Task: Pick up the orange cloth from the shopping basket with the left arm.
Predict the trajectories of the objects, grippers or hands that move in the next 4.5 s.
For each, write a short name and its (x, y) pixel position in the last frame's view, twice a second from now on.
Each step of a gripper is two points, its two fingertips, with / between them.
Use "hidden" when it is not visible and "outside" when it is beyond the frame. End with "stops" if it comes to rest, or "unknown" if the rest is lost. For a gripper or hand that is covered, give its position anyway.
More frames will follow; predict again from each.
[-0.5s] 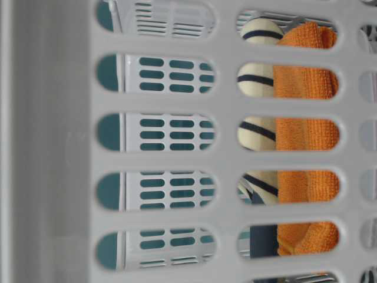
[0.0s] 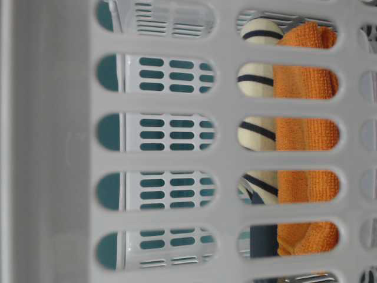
orange cloth: (308, 140) (308, 140) (308, 140) (287, 138) (261, 136) (235, 134) hidden hidden hidden hidden
gripper: outside outside (227, 143)/(225, 160) (233, 142)/(231, 159) (240, 141)/(238, 157) (247, 139)/(245, 155) outside outside outside outside

